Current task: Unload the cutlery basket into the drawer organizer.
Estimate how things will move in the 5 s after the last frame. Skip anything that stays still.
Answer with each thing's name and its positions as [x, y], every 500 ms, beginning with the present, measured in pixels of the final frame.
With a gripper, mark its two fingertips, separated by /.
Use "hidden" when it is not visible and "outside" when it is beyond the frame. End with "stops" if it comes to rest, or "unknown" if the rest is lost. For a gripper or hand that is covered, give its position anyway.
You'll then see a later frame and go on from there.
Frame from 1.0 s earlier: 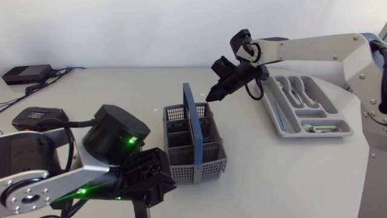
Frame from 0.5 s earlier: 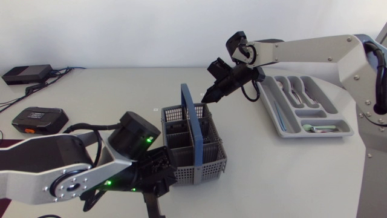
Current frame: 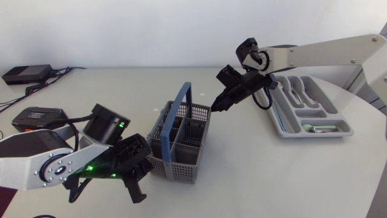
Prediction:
gray cutlery basket with blue handle: [180, 137] [177, 134] [179, 135] [185, 135] [189, 130] [188, 127] [184, 125] stops
robot's left gripper: [152, 167]/[153, 170] [149, 155]/[151, 158] [143, 146]/[144, 148] [146, 137]/[148, 139] [153, 122]/[155, 124] [149, 118]/[151, 120] [147, 118]/[149, 120] [130, 117]/[133, 119] [112, 105]/[128, 119] [92, 106]/[116, 122] [75, 105]/[106, 120]
robot's right gripper: [209, 112]/[210, 111] [206, 106]/[206, 106] [215, 120]/[215, 119] [224, 137]/[225, 136] [228, 141]/[228, 140] [221, 133]/[221, 133] [222, 130]/[223, 130] [240, 126]/[243, 124] [249, 120]/[267, 107] [269, 117]/[292, 103] [293, 118]/[322, 105]

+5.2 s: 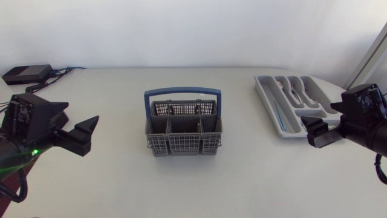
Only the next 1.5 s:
robot's left gripper: [68, 104]/[101, 119] [56, 117]/[91, 128] [52, 132]/[86, 136] [48, 132]/[82, 134]
robot's right gripper: [299, 120]/[331, 107] [309, 126]/[345, 113] [307, 132]/[345, 125] [304, 135]/[339, 135]

